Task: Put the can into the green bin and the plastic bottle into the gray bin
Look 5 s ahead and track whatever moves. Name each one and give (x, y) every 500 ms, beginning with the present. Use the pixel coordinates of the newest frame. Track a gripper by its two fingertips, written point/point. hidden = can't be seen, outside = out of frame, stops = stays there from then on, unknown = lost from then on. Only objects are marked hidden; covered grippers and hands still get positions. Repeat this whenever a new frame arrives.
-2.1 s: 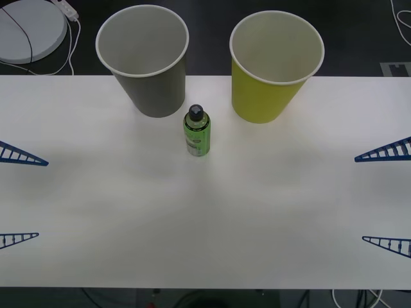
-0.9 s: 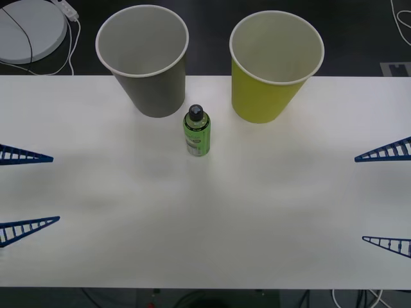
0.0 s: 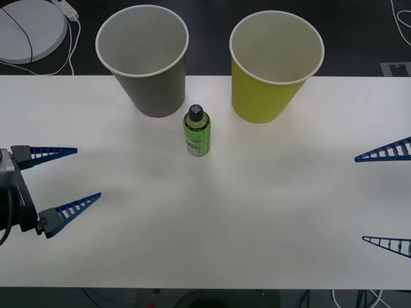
robot's left gripper: (99, 195)/(78, 153) (119, 187)/(94, 149) (134, 178)/(108, 144) (151, 170)/(125, 138) (165, 171)/(140, 139) (179, 162)/(153, 130) (188, 154)/(163, 124) (195, 152)/(169, 122) (200, 146)/(174, 116) (209, 140)/(183, 111) (217, 140)/(191, 111)

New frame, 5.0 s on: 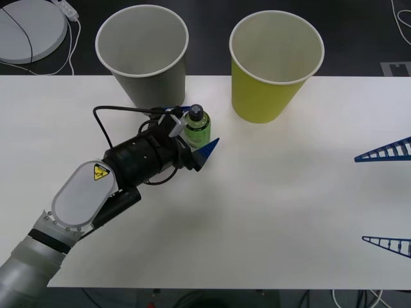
green plastic bottle with black cap: (197, 132) (197, 132) (197, 132) (196, 132) (195, 132) (191, 133) (181, 134) (170, 134) (159, 129) (146, 125) (121, 112)
robot's left gripper: (217, 140)/(191, 111) (221, 140)/(195, 110) (221, 139)/(195, 109) (215, 131)/(201, 116) (210, 128)/(203, 120) (206, 129)/(199, 121) (197, 132)/(190, 124) (188, 127)/(180, 120) (183, 122)/(175, 115) (165, 119)/(155, 111) (141, 106)/(131, 98)

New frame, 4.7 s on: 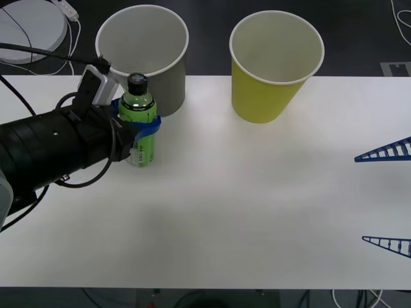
green plastic bottle with black cap: (138, 122) (106, 104) (78, 96) (66, 79) (53, 63) (50, 46) (68, 29) (86, 15) (102, 8) (113, 6) (125, 10)
robot's left gripper: (156, 115)/(147, 107) (126, 95)/(115, 88) (99, 87)/(87, 80) (85, 78)/(72, 71) (77, 63)/(66, 55) (73, 39)/(63, 30) (95, 25)/(86, 16) (113, 4)/outside (130, 1)/outside (140, 1)/outside (151, 5)/outside

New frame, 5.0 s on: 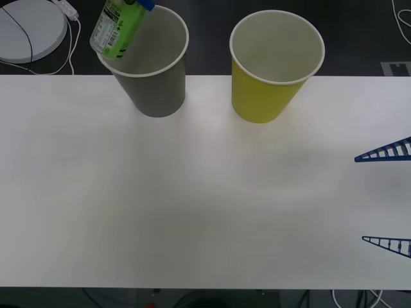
green plastic bottle with black cap: (125, 10) (124, 10) (130, 19) (137, 42) (147, 55) (161, 56) (161, 56) (160, 56) (157, 55) (158, 55) (160, 57)
robot's left gripper: (151, 5)/outside (151, 6)/outside (150, 5)/outside (158, 14)/outside (158, 16)/outside (153, 31)/outside (144, 53)/(116, 15) (142, 77)/(114, 38) (146, 103)/(121, 63) (141, 136)/(124, 92) (125, 168)/(117, 117)

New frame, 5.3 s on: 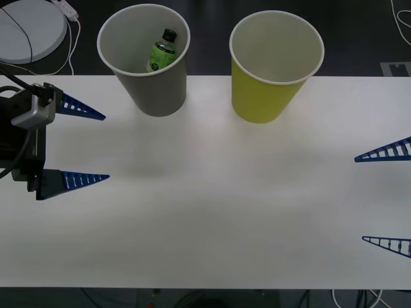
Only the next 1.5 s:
robot's left gripper: (106, 175)/(104, 121) (97, 185)/(97, 130) (97, 192)/(98, 136) (91, 195)/(95, 138)

